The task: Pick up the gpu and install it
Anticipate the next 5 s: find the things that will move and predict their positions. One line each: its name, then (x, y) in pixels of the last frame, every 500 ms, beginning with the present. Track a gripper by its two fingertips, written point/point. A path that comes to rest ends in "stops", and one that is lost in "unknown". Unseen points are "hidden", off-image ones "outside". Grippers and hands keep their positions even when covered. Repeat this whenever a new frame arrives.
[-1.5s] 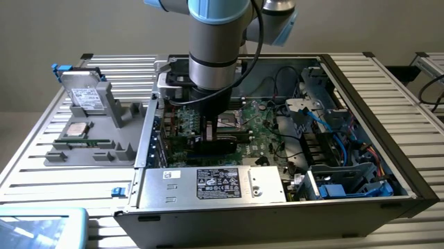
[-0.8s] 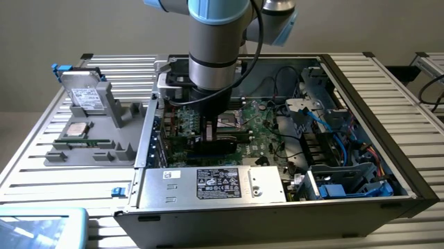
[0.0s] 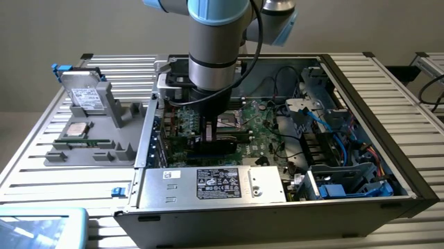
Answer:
gripper: (204, 142)/(205, 149) (204, 143)/(205, 149) (204, 143)/(204, 149) (204, 143)/(204, 149) (204, 143)/(204, 149) (204, 139)/(205, 151) (205, 134)/(205, 146) (206, 127)/(206, 139) stops

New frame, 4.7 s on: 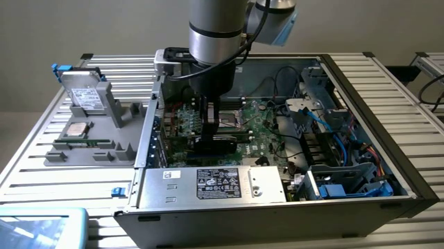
gripper: (206, 126)/(206, 138) (206, 126)/(206, 138) (204, 128)/(205, 137) (205, 131)/(205, 133) (201, 133)/(201, 134) (199, 133)/(199, 134) (196, 134)/(196, 134) stops

